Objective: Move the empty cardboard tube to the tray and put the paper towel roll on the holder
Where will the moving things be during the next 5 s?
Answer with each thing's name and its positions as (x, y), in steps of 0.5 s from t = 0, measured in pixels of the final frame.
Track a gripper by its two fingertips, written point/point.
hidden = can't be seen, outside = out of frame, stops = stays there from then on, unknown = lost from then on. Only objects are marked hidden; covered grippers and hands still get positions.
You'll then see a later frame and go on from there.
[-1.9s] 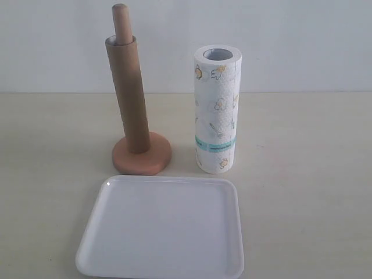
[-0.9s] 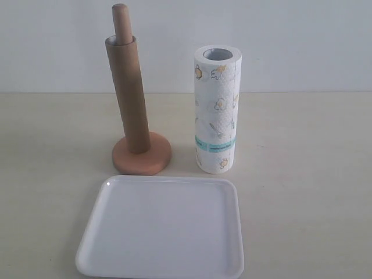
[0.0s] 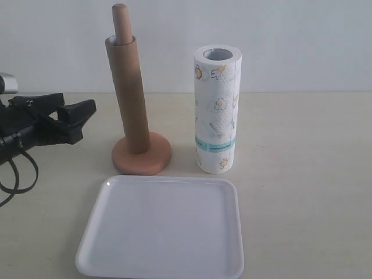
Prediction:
brown cardboard tube: (129, 94) (129, 94) (129, 94) (129, 94) (129, 94) (121, 69) (102, 8) hidden hidden (0, 0) (6, 0)
robot's left gripper: (64, 97)/(93, 104) (92, 101)/(124, 115) (104, 91)/(134, 106) (118, 87)/(147, 104) (120, 90)/(146, 104) (126, 86)/(143, 96) outside/(119, 0) outside stops

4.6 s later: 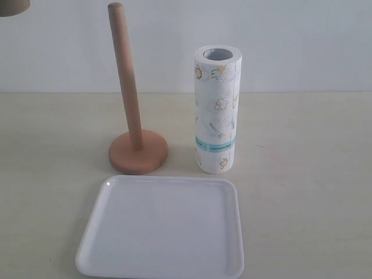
brown cardboard tube: (0, 0) (8, 0) (16, 0) (19, 0) hidden hidden hidden (18, 23) (105, 109) (142, 191) (137, 203)
robot's left gripper: outside outside outside outside outside outside outside outside/(4, 61) (83, 101)/(86, 151) (125, 174)/(121, 224) (137, 185)/(131, 228)

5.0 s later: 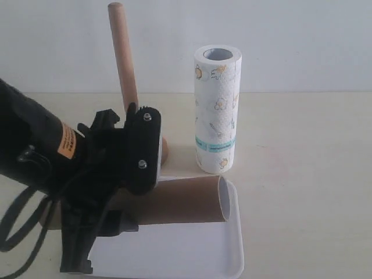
brown cardboard tube: (137, 203) (151, 206) (160, 209) (155, 208) (150, 207) stops
white plastic tray: (163, 227) (161, 228) (158, 228) (150, 227) (142, 226) stops
robot's left gripper: (137, 185)/(131, 228) (168, 185)/(166, 221) (166, 196)/(162, 227) (160, 193)/(154, 223) (156, 192)/(149, 223) (157, 192)/(151, 223) (144, 193)/(135, 228) (131, 140)/(125, 186) (58, 165)/(59, 168) (59, 140)/(62, 142) (41, 144)/(44, 146)

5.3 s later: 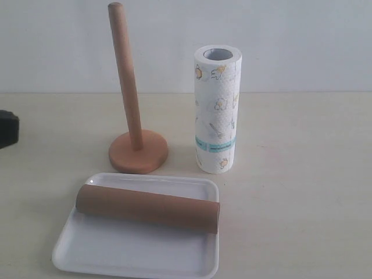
robot's left gripper: (13, 127)/(15, 129) outside outside outside outside outside outside stops

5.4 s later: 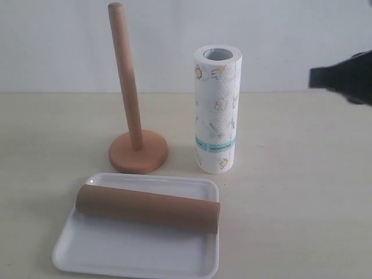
printed paper towel roll: (217, 108) (217, 108) (217, 108) (217, 108) (217, 108) (218, 108) (219, 107) (220, 90) (220, 49) (220, 8) hidden
robot's right gripper: (331, 79)/(331, 79) (246, 95)/(246, 95) (238, 110)/(238, 110) (220, 110)/(271, 106) (206, 110)/(255, 102) (191, 112)/(236, 106) (194, 116)/(233, 111) (197, 114)/(231, 108) (198, 59)/(238, 53) outside outside

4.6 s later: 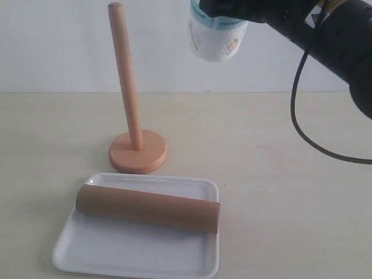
printed paper towel roll: (220, 0) hidden hidden (110, 0) (111, 0) (115, 12) (119, 43) (123, 67) (124, 79) (126, 92) (126, 95)
robot's right gripper: outside outside outside outside outside outside (91, 37)/(133, 34) (103, 84)/(141, 78) (107, 102)/(142, 95) (103, 107)/(147, 98) (100, 93)/(147, 86)

